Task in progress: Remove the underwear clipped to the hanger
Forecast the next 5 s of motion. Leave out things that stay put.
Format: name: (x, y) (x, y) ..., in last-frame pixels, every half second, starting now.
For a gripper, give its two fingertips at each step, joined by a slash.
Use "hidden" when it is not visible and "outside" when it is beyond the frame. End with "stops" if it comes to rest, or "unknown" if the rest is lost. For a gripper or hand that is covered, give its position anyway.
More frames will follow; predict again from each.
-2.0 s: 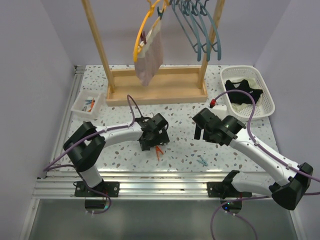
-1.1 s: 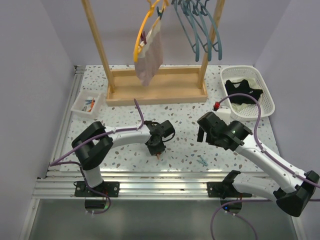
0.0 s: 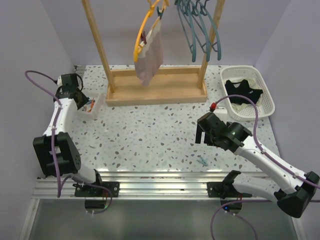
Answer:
orange clothespin: hidden (86, 101) hidden (90, 106) stops
light teal clothespin: (202, 160) (202, 160) (202, 160) (202, 160) (202, 160) (202, 160) (203, 161) (203, 161) hidden (93, 98) (90, 101)
robot's left gripper: (81, 104)/(84, 102) (80, 100)/(92, 91) (125, 104)/(140, 101) (167, 141)/(177, 152) (190, 146)/(187, 163) (207, 154)/(199, 170) (209, 157)/(202, 170) (204, 162)/(203, 163) (158, 109)/(158, 110) (97, 95)/(98, 95) (85, 99)/(87, 98)
robot's right gripper: (200, 138)/(219, 140) (200, 139)/(219, 141) (207, 139)/(227, 143) (211, 139)/(230, 146) (213, 134)/(232, 143) (228, 115)/(244, 128) (226, 116)/(243, 129) (228, 117)/(244, 129) (214, 125)/(233, 134) (197, 126)/(216, 131) (193, 126)/(212, 130)

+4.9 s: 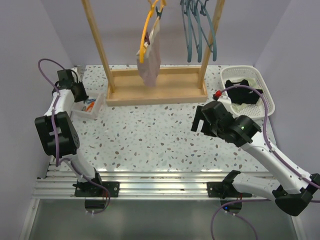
orange hanger: (150, 24) (150, 24) (152, 24) (154, 23) (154, 22) (154, 21) (154, 19) (154, 39) (161, 73) (179, 111) (180, 116)
pink underwear: (150, 58) (150, 58) (152, 56) (155, 50) (153, 49) (152, 48) (150, 49) (157, 73) (167, 108) (175, 141) (175, 143)
dark teal clothespin: (159, 13) (154, 12) (147, 12) (145, 12) (143, 12) (142, 12) (140, 10) (139, 36) (147, 73) (168, 113) (169, 118)
dark red clothespin: (147, 38) (148, 37) (151, 36) (155, 36) (157, 37) (156, 36) (157, 33) (162, 58) (173, 94) (188, 128) (189, 132)
robot's left gripper: (86, 98)/(87, 98) (78, 102)/(94, 97) (91, 95)/(105, 89) (103, 97)/(115, 93) (107, 99)/(118, 95) (108, 99)/(118, 95) (107, 97)/(118, 94) (107, 98)/(118, 94) (127, 108)/(133, 104) (145, 118)/(155, 115) (150, 121)/(161, 115)
robot's right gripper: (193, 126)/(213, 130) (189, 126)/(209, 128) (163, 96)/(180, 92) (152, 58)/(173, 54) (152, 51)/(167, 48) (160, 48)/(162, 47) (160, 41)/(162, 40) (165, 44)/(167, 44) (186, 109)/(187, 108) (194, 136)/(196, 135) (192, 143)/(193, 143)

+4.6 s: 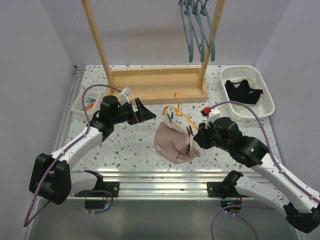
orange hanger: (181, 115) (180, 116) (180, 116) (180, 117) (182, 116) (182, 116) (182, 116) (184, 115) (189, 113) stops
dark teal clothespin: (170, 117) (169, 118) (167, 119) (166, 120) (169, 120) (169, 119) (170, 119) (170, 118) (134, 107) (92, 103) (90, 103)
robot's left gripper: (146, 119)/(155, 116) (151, 121)/(162, 115) (153, 119)/(166, 112) (149, 129)/(162, 122) (158, 134)/(165, 123) (168, 127)/(172, 113) (170, 123)/(171, 118) (170, 120)/(170, 120) (134, 111)/(134, 110) (88, 102)/(88, 101) (78, 103)/(86, 92)
robot's right gripper: (194, 137)/(196, 137) (191, 143)/(193, 142) (191, 143)/(193, 142) (194, 141)/(195, 141) (195, 141)/(196, 141) (195, 141)/(197, 141) (195, 142)/(197, 141) (196, 141)/(198, 140) stops

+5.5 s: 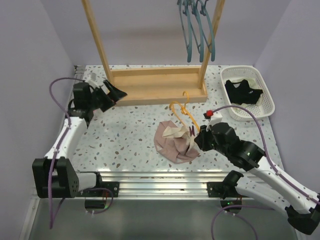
orange hanger: (185, 113) (182, 113) (182, 113) (182, 112) (183, 111) (184, 110) (185, 110) (186, 108) (173, 63) (172, 22) (178, 13)
dark red clothespin: (192, 131) (189, 130) (189, 130) (189, 130) (189, 129) (184, 132) hidden hidden hidden hidden hidden
robot's left gripper: (115, 103)/(126, 94) (162, 120)/(173, 113) (179, 124)/(190, 117) (178, 126)/(188, 120) (178, 130)/(189, 123) (177, 133)/(188, 125) (173, 137)/(184, 129) (157, 125)/(168, 119) (141, 124)/(153, 117) stops
robot's right gripper: (195, 139)/(197, 138) (192, 139)/(194, 138) (193, 139)/(194, 138) (193, 138)/(195, 137) (193, 136)/(195, 136) (194, 135)/(196, 135) (194, 135)/(196, 134) (195, 135)/(197, 135) (185, 95)/(187, 94) (175, 44)/(178, 44) (185, 39)/(187, 39)

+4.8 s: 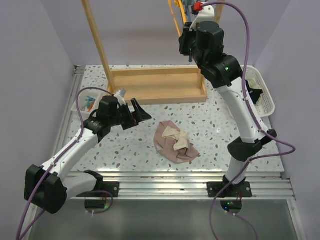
orange hanger: (179, 10) (175, 19) (176, 25) (176, 25) (176, 25) (175, 25) (174, 25) (174, 25) (175, 25) stops
robot's left gripper: (138, 123)/(151, 117) (138, 123)/(150, 117) (138, 123)/(150, 116) (139, 126)/(150, 119) (137, 131)/(149, 124) (137, 131)/(149, 124) (140, 132)/(151, 125) (144, 140)/(154, 133) (162, 135)/(171, 130) (156, 134)/(166, 129) (150, 134)/(160, 128)
robot's right gripper: (182, 38)/(184, 38) (179, 47)/(182, 47) (178, 107)/(190, 101) (185, 152)/(195, 146) (178, 153)/(188, 142) (182, 137)/(182, 137) (168, 143)/(168, 143) (182, 150)/(182, 150) (184, 150)/(193, 149) (183, 137)/(193, 139) (176, 149)/(181, 153)

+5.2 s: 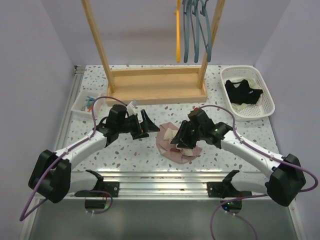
pink underwear: (178, 143) (178, 143) (178, 143) (178, 143) (176, 142) (166, 143) (165, 147) (163, 151) stops
dark red clothespin: (175, 149) (175, 149) (175, 149) hidden hidden hidden (160, 138) stops
robot's left gripper: (149, 135)/(159, 129) (143, 134)/(154, 128) (139, 133)/(150, 127) (137, 134)/(147, 127) (136, 134)/(146, 128) (138, 137)/(148, 131) (147, 132)/(153, 124) (150, 136)/(154, 131) (151, 143)/(155, 139) (152, 140)/(156, 135) (155, 137)/(158, 133)
robot's right gripper: (172, 143)/(177, 146) (179, 146)/(188, 142) (178, 147)/(183, 140) (175, 156)/(179, 149) (177, 148)/(178, 146) (166, 138)/(166, 137) (165, 142)/(165, 141) (161, 142)/(162, 141) (163, 143)/(163, 142) (162, 145)/(162, 144) (163, 141)/(163, 139)

